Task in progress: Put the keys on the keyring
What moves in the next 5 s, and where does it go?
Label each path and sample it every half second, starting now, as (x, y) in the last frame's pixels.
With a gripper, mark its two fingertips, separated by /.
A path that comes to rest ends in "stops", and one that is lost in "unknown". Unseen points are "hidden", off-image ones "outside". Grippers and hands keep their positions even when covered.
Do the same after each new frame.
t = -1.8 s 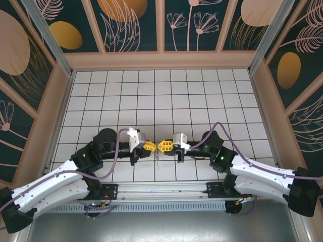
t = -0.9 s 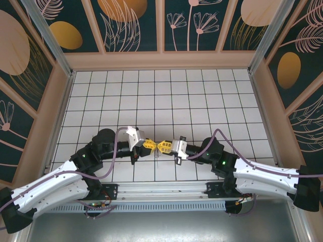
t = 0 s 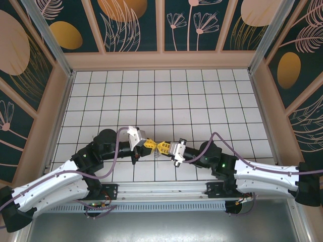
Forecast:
robot's right gripper: (158, 146)/(158, 146) (160, 151)/(160, 150) (161, 157)/(161, 154) (169, 150)/(171, 145) (163, 156)/(163, 151) (161, 151)/(161, 145) (160, 147)/(160, 147) (158, 142)/(158, 142) (160, 145)/(160, 144) (159, 146)/(159, 145) (159, 140)/(159, 140)

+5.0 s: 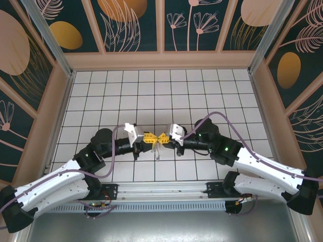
key with yellow tag: (158, 141) (158, 141) (156, 141) (156, 143) (157, 145) (157, 147) (157, 149) (158, 147) (159, 147) (160, 147) (161, 143)
robot's left gripper: (158, 139)/(158, 140) (157, 139)/(157, 139) (154, 138)/(154, 138) (156, 141)/(156, 141) (155, 143)/(155, 143) (154, 145)/(154, 145) (155, 145)/(155, 145) (156, 145)/(156, 145) (157, 144)/(157, 144) (158, 140)/(158, 140) (160, 140)/(160, 140)
robot's right gripper: (159, 140)/(159, 139) (158, 139)/(158, 139) (157, 138)/(157, 137) (158, 141)/(158, 135) (160, 140)/(161, 133) (163, 140)/(164, 132) (161, 147)/(161, 139) (159, 145)/(159, 144) (159, 145)/(159, 145) (161, 144)/(162, 137) (163, 144)/(164, 133)

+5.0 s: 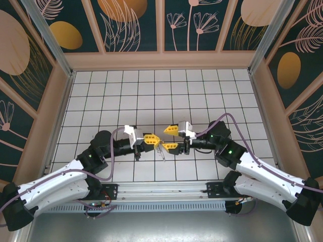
metal keyring holder with rings: (161, 152) (161, 152) (159, 154) (158, 156) (157, 157) (156, 159) (157, 158) (158, 157) stops
key with yellow tag: (161, 143) (161, 143) (160, 145) (160, 147) (159, 148) (157, 148) (158, 148) stops
robot's left gripper: (160, 140)/(160, 140) (160, 140)/(160, 140) (158, 140)/(158, 140) (156, 145)/(156, 145) (156, 146)/(156, 146) (157, 146)/(157, 146) (157, 147)/(157, 147) (157, 146)/(157, 146) (158, 143)/(158, 143) (157, 143)/(157, 143) (156, 143)/(156, 143)
robot's right gripper: (163, 144)/(164, 133) (162, 145)/(164, 131) (161, 147)/(163, 131) (161, 150)/(162, 135) (161, 152)/(160, 140) (159, 151)/(158, 144) (158, 151)/(157, 144) (158, 147)/(158, 147) (158, 145)/(158, 145) (158, 145)/(158, 145) (158, 144)/(158, 143)

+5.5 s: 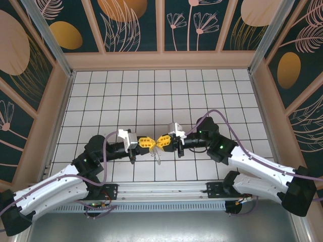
metal keyring holder with rings: (156, 155) (154, 156) (154, 160) (154, 161) (152, 161) (148, 161) (147, 161) (153, 161) (154, 161) (160, 160) (158, 159)
key with yellow tag: (157, 145) (156, 146) (155, 153) (156, 153) (157, 153) (157, 151) (157, 150) (156, 152) (155, 152) (156, 150) (157, 149)
robot's right gripper: (157, 144)/(157, 143) (156, 145)/(156, 143) (160, 146)/(161, 139) (161, 151)/(161, 145) (160, 153)/(159, 148) (158, 150)/(158, 150) (156, 150)/(156, 150) (156, 150)/(155, 146) (160, 150)/(160, 142) (157, 150)/(157, 147) (157, 147)/(157, 147)

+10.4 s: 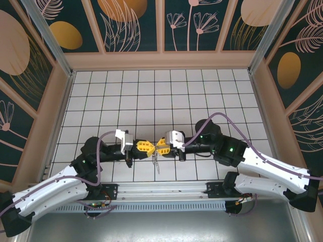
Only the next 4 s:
metal keyring holder with rings: (156, 162) (155, 159) (156, 157) (155, 158) (150, 161) (155, 159) (160, 156) (154, 160) (150, 162)
robot's left gripper: (155, 148)/(155, 148) (156, 148)/(156, 148) (157, 145)/(157, 146) (156, 147)/(156, 147) (157, 146)/(157, 146) (159, 140)/(159, 144) (158, 144)/(158, 146) (156, 147)/(156, 147) (155, 147)/(155, 147)

